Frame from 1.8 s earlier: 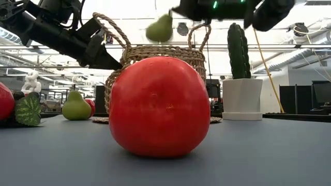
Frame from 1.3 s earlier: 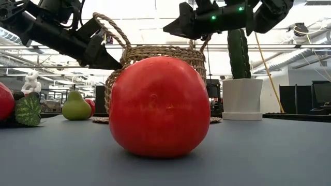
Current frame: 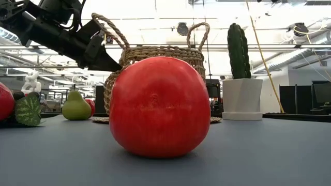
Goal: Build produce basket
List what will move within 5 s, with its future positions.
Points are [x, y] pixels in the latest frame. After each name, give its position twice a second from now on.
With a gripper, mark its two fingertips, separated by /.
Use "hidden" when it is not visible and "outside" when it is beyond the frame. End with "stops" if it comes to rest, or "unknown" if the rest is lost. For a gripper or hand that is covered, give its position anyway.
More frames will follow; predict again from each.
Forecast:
red apple: [159, 107] [159, 107] [159, 107] [159, 107] [159, 107] [159, 107] [159, 107] [129, 106] [130, 106] [133, 104] [155, 103]
robot's right gripper: outside outside [152, 15]/[132, 52] outside/[129, 34] [204, 21]/[159, 47] [188, 41]/[147, 43] [169, 41]/[129, 58] [147, 84]/[110, 96] [140, 95]/[112, 101] [158, 127]/[131, 125] [192, 88]/[165, 82]

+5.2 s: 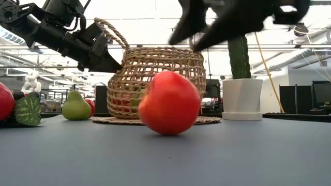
red apple: [169, 103] [204, 105] [242, 107] [295, 106] [309, 105] [284, 106] [270, 106] [245, 107] [206, 107] [208, 109] [185, 108]
robot's left gripper: [117, 71]/[122, 69] [116, 74]/[121, 72] [114, 77]/[119, 76] [114, 77]/[119, 74] [114, 78]/[118, 74] [115, 75]/[120, 72] stops
robot's right gripper: [181, 45]/[164, 41] [144, 10]/[144, 9] [158, 33]/[159, 34] [236, 63]/[233, 69] [312, 52]/[292, 81] [311, 59]/[282, 62] [274, 86]/[263, 84] [254, 106]/[251, 99] [236, 96]/[233, 93] [207, 78]/[195, 75] [189, 101]/[179, 93]

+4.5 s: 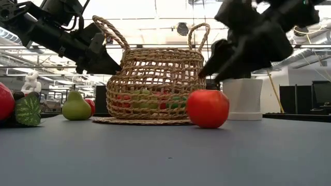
green pear: [144, 102] [144, 102] [144, 102] [144, 102] [144, 102] [143, 102] [141, 102] [139, 103] [139, 103] [138, 103] [135, 101]
red apple: [208, 109] [185, 108] [162, 108] [150, 91] [154, 48] [160, 22] [168, 59] [176, 95] [177, 103] [177, 103] [173, 101]
woven basket: [156, 81] [156, 81] [156, 81] [156, 81] [156, 81] [156, 81] [156, 81] [156, 81] [156, 80] [155, 80] [147, 76]
robot's left gripper: [116, 73]/[121, 70] [116, 74]/[121, 71] [115, 75]/[120, 72] [115, 75]/[120, 71] [115, 75]/[120, 72] [116, 74]/[121, 71] [116, 74]/[121, 71] [113, 72]/[119, 69] [111, 33]/[111, 27] [109, 16]/[107, 8] outside
robot's right gripper: [207, 78]/[195, 75] [189, 101]/[179, 93] [155, 101]/[158, 106] [123, 95]/[132, 101] [130, 111]/[139, 114] [146, 7]/[156, 10] [155, 25]/[172, 27] [151, 15]/[166, 23] outside outside/[146, 3] [90, 0]/[112, 7]

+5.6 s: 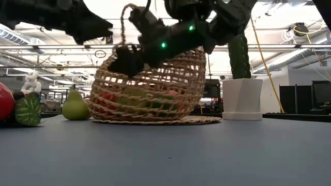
green pear: [133, 100] [143, 100] stops
dark red fruit: [1, 102] [1, 102] [1, 102] [1, 102] [1, 102] [1, 102] [1, 102] [0, 101] [0, 101] hidden [29, 1]
robot's left gripper: [113, 34]/[113, 27] [106, 58]/[107, 50] [102, 62]/[102, 55] [84, 76]/[80, 68] [58, 75]/[43, 65] [18, 56]/outside outside outside outside outside outside
robot's right gripper: [111, 72]/[130, 64] [117, 36]/[137, 32] outside/[131, 6] outside/[124, 5] outside outside outside outside outside outside outside

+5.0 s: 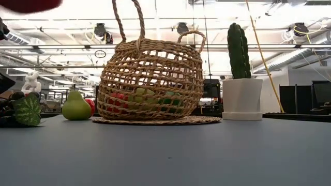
dark red fruit: [29, 1] hidden hidden [177, 62] [181, 83] [182, 96] stops
dark grapes with leaf: [17, 110] [17, 110] [19, 110] [22, 110] [23, 111] [24, 111] [27, 111] [30, 111] [32, 110] stops
robot's left gripper: outside [26, 101]/[15, 96] [60, 100]/[57, 95] [80, 98]/[80, 95] [78, 114]/[78, 112] [83, 112]/[83, 111] [85, 109]/[84, 108] [85, 109]/[84, 107] [65, 86]/[57, 79] [60, 69]/[47, 63] [32, 39]/[8, 26]
robot's right gripper: outside outside outside [165, 20]/[183, 27] [166, 13]/[183, 24] outside/[163, 1] outside outside [160, 20]/[162, 62] outside/[150, 34] [143, 19]/[159, 54]

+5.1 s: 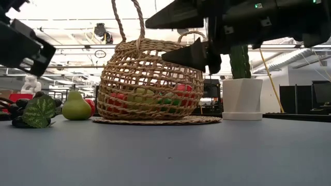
robot's left gripper: [32, 48]/[8, 36] [42, 63]/[28, 58] [67, 71]/[60, 69] [80, 70]/[77, 66] [48, 58]/[43, 53] [14, 70]/[7, 64] [10, 66]/outside outside [25, 65]/[17, 52] [51, 68]/[50, 62] [58, 55]/[58, 50]
robot's right gripper: [142, 19]/[158, 54] [42, 62]/[90, 87] outside/[60, 50] [3, 37]/[68, 64] outside/[48, 41] outside/[47, 65] outside/[46, 49] outside/[45, 41] [17, 47]/[56, 62] outside/[43, 72] outside/[27, 50]

